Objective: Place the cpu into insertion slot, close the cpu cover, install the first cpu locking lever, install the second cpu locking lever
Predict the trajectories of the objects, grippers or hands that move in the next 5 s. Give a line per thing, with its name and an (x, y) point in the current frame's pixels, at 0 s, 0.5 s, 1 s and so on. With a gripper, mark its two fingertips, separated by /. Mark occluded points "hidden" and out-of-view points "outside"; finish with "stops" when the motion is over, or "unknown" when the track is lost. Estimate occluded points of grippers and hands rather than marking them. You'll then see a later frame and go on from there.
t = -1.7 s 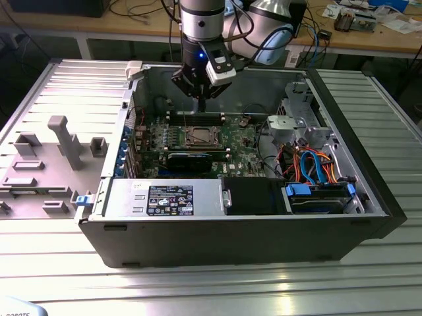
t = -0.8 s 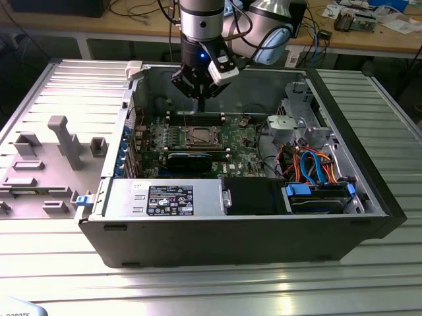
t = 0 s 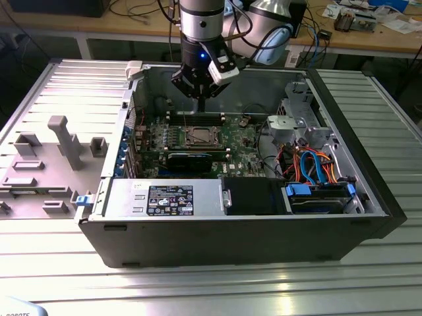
gripper: (201, 110)/(201, 110) (201, 110)/(201, 110) (201, 110)/(201, 110) (197, 110)/(197, 110) (196, 111)/(196, 111) (191, 111)/(191, 111) (183, 111)/(182, 111) (178, 111)/(178, 111) (178, 112)/(177, 112) (178, 110)/(177, 110) (178, 108)/(178, 108)

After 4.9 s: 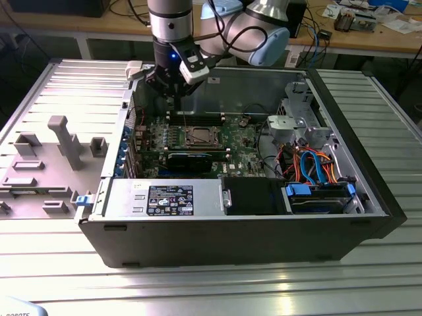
thin metal CPU locking lever: (184, 116) (185, 116) (185, 116) (186, 116) (186, 116) (189, 117) (193, 118) (197, 119) stops
gripper: (178, 108)/(177, 109) (180, 108)/(180, 108) (181, 108)/(181, 108) (182, 108)/(181, 108) (182, 108)/(182, 108) (182, 108)/(182, 108) (185, 109)/(185, 109) (187, 109)/(187, 109) stops

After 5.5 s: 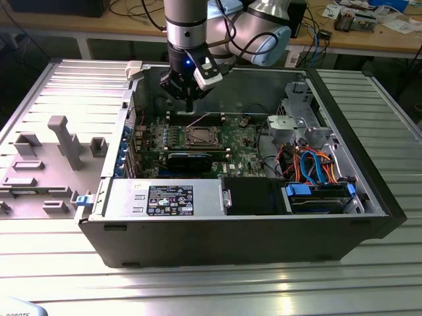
gripper: (190, 111)/(189, 111) (190, 111)/(190, 111) (190, 111)/(190, 111) (190, 111)/(190, 111) (190, 111)/(190, 111) (192, 113)/(192, 113) (194, 115)/(194, 115) (195, 115)/(194, 115) (196, 116)/(195, 116) stops

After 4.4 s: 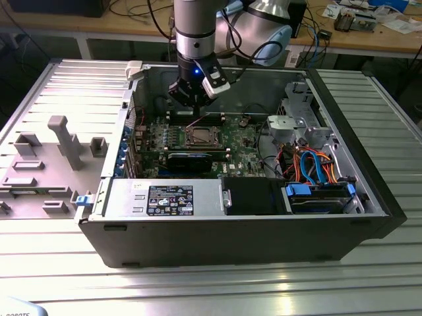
gripper: (196, 117)/(196, 117) (198, 117)/(198, 117) (199, 117)/(199, 117) (199, 117)/(199, 117) (200, 117)/(200, 117) (201, 118)/(200, 118) (202, 119)/(202, 119) (205, 119)/(204, 119) (206, 120)/(206, 120) stops

